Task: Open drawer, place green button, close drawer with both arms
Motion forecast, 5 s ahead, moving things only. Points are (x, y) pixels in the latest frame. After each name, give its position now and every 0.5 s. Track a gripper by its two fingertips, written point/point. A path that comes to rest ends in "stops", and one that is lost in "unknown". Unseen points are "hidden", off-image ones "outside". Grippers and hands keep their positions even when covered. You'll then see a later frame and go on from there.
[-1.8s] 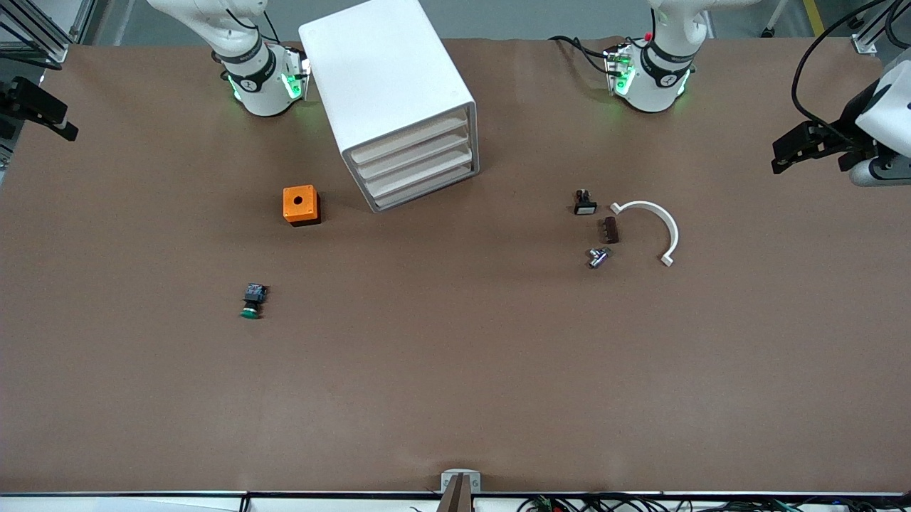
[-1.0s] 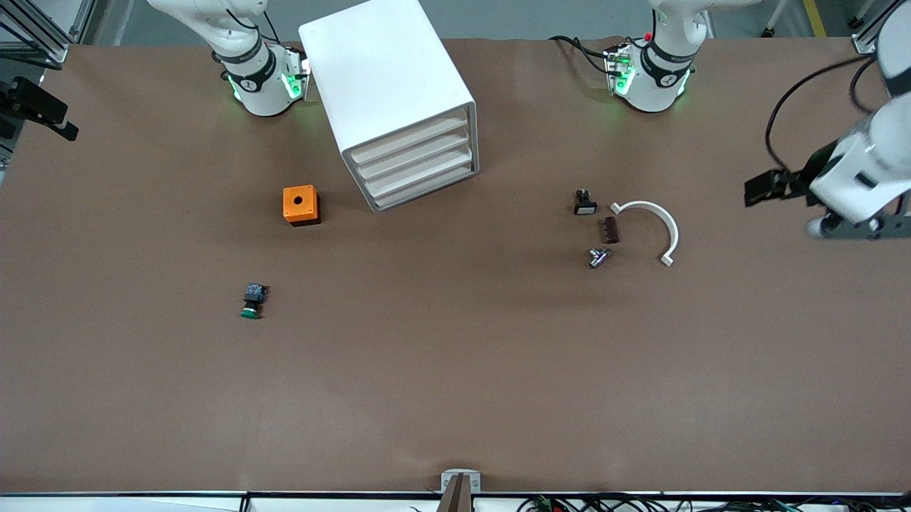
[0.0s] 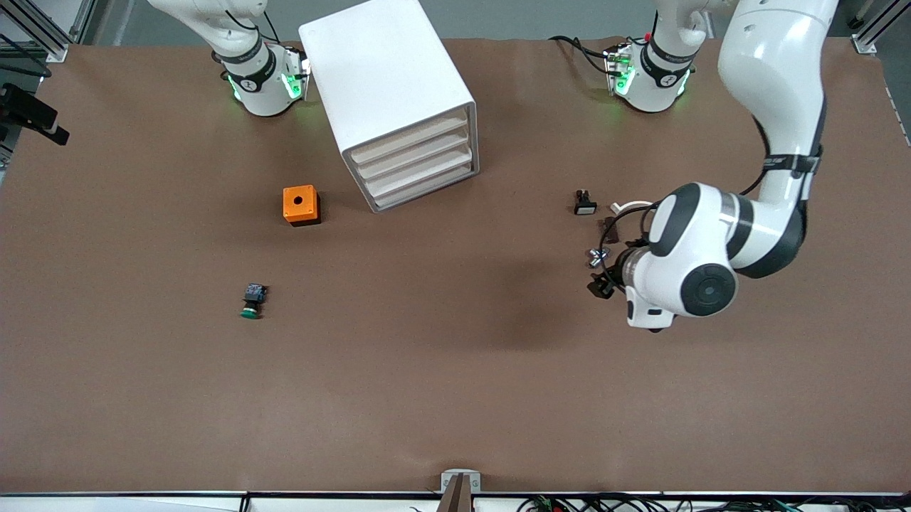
green push button: (253, 300) (253, 300) (253, 300) (253, 300) (253, 300) (253, 300) (253, 300) (253, 300) (252, 300) (255, 293) (312, 255)
white drawer: (408, 162) (408, 162) (408, 162) (408, 162) (408, 162) (408, 162) (408, 162) (419, 176) (428, 193) stops
robot's left gripper: (594, 276)/(625, 246) (531, 256)/(546, 219) (487, 230)/(491, 192) (466, 214)/(461, 184) (449, 191)/(443, 175) (438, 172)/(434, 160) (436, 164)/(434, 161) (451, 192)/(450, 188) (465, 216)/(463, 210) (489, 244)/(485, 219) (548, 288)/(544, 252)
robot's right gripper: (8, 137)/(65, 141) (45, 193)/(96, 196) (73, 230)/(120, 236) (157, 264)/(198, 269) (215, 284)/(250, 292) (230, 286)/(263, 295) (234, 288)/(267, 299) (237, 290)/(267, 300) (247, 294)/(261, 299) (253, 282)/(267, 289) (319, 229)/(333, 239)

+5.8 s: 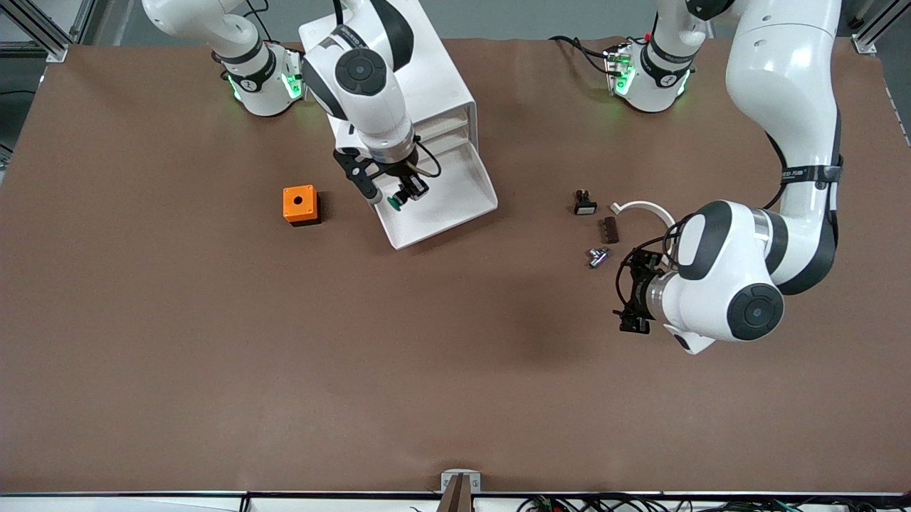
green push button: (403, 195) (429, 198) (445, 198) (448, 198) (450, 198) (452, 198) hidden hidden hidden hidden hidden
white drawer: (428, 193) (428, 193) (428, 193) (428, 193) (428, 193) (428, 193) (427, 192) (425, 189) (417, 177) (408, 162) (408, 162)
robot's left gripper: (617, 310)/(623, 266) (632, 311)/(647, 268) (626, 307)/(654, 271) (603, 309)/(636, 278) (562, 302)/(598, 278) (516, 294)/(552, 275) (471, 272)/(506, 257) (446, 246)/(480, 231) (427, 219)/(459, 203) (410, 191)/(440, 173) (412, 194)/(441, 175)
robot's right gripper: (406, 182)/(417, 195) (434, 188)/(444, 201) (451, 186)/(459, 199) (453, 187)/(461, 201) (449, 179)/(468, 206) (417, 188)/(450, 212) (341, 208)/(384, 224) (224, 213)/(275, 217) (109, 209)/(161, 204) (68, 202)/(121, 197) (41, 196)/(98, 193)

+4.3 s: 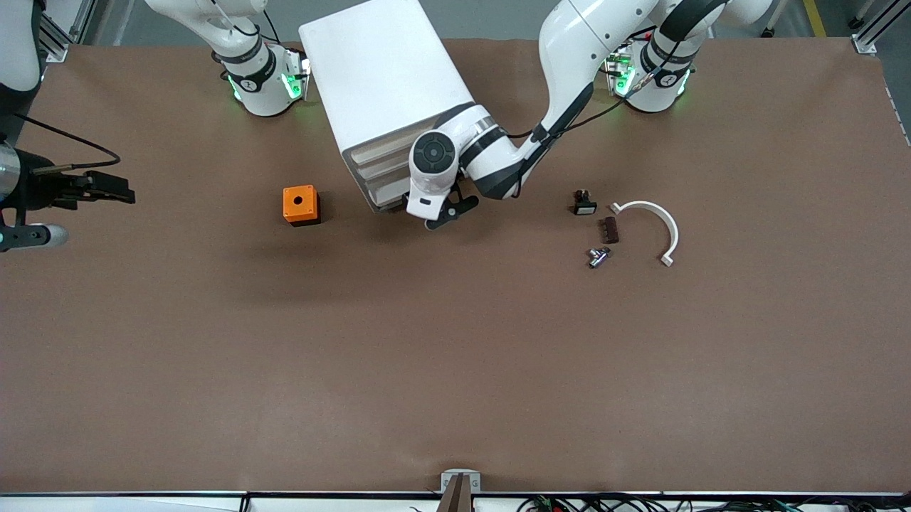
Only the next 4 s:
robot's left gripper: (416, 201)/(447, 184) (410, 191)/(440, 172) (437, 235)/(465, 211) (506, 309)/(532, 278) (608, 319)/(638, 286) (703, 299)/(743, 272) (776, 214)/(831, 196) (789, 168)/(848, 157) (772, 159)/(831, 151)
robot's right gripper: (79, 203)/(132, 197) (49, 198)/(104, 194) (43, 192)/(100, 188) (32, 175)/(91, 171) (19, 150)/(81, 146) (24, 147)/(84, 143) (20, 150)/(80, 147) (24, 144)/(83, 142) (25, 144)/(83, 143)

